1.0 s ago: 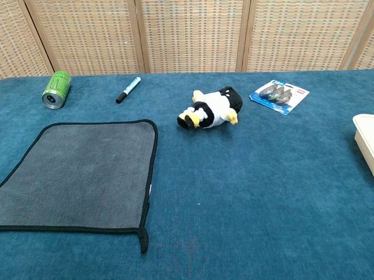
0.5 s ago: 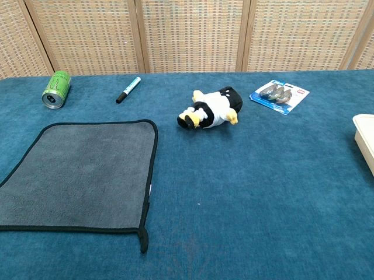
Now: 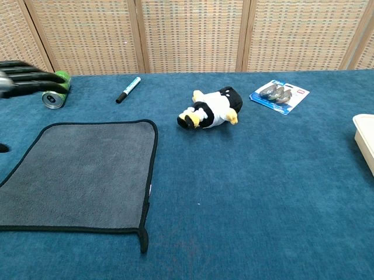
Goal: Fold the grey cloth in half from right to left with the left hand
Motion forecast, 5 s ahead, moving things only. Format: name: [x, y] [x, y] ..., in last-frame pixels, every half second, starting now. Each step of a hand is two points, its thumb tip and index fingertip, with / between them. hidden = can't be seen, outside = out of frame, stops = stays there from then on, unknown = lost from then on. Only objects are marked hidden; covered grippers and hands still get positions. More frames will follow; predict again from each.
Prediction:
grey and green cloth: [82, 176] [82, 176] [82, 176] [82, 176] [82, 176] [80, 176] [77, 175] [68, 175] [58, 174] [49, 174] [44, 174]
silver and black robot hand: [8, 149]/[65, 92] [87, 149]/[133, 131] [125, 158]/[157, 154] [134, 166]/[161, 163] [138, 170]/[155, 167] [136, 168]/[145, 165] [129, 164]/[135, 162] [101, 159]/[107, 158] [69, 158]/[75, 157] [36, 159]/[43, 159] [18, 163]/[25, 163]

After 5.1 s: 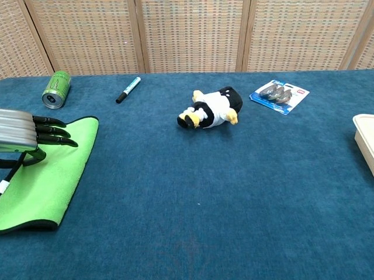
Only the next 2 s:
silver and black robot hand: [16, 164]/[23, 164] [13, 163]/[20, 163] [16, 160]/[25, 161] [5, 157]/[45, 145] [0, 142]/[40, 112]

